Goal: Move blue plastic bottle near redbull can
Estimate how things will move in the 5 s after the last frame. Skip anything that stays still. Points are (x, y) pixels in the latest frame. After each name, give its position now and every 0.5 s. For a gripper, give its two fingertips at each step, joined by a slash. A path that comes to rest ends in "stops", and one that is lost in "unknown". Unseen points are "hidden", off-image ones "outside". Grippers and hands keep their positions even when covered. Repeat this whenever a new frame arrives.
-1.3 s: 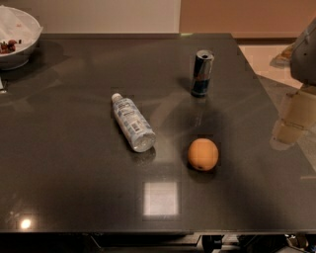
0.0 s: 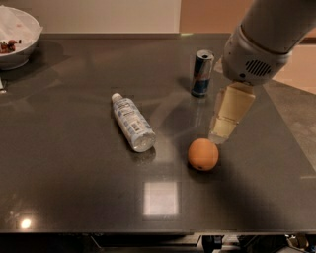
blue-labeled plastic bottle: (134, 124) (134, 124) (134, 124) (134, 124) (134, 124) (134, 124) (134, 124) (135, 123) (140, 121) (148, 117) (158, 113)
robot gripper: (217, 141)/(218, 68) (186, 146)/(199, 76) (156, 152)/(180, 84) (130, 156)/(166, 92) (118, 158)/(163, 100) (114, 159)/(160, 106) (120, 156)/(159, 112) (132, 149)/(155, 120) (146, 142)/(159, 119) (161, 136)/(169, 113) (176, 129)/(181, 107)

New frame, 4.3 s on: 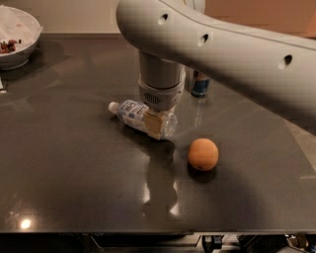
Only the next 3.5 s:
blue-labeled plastic bottle: (145, 119) (155, 115) (166, 110) (182, 102) (194, 97) (201, 95) stops
robot gripper: (156, 138)/(165, 115) (171, 131)/(177, 109) (185, 125)/(189, 103) (201, 116)/(205, 96) (213, 110)/(217, 92) (221, 109)/(225, 91) stops

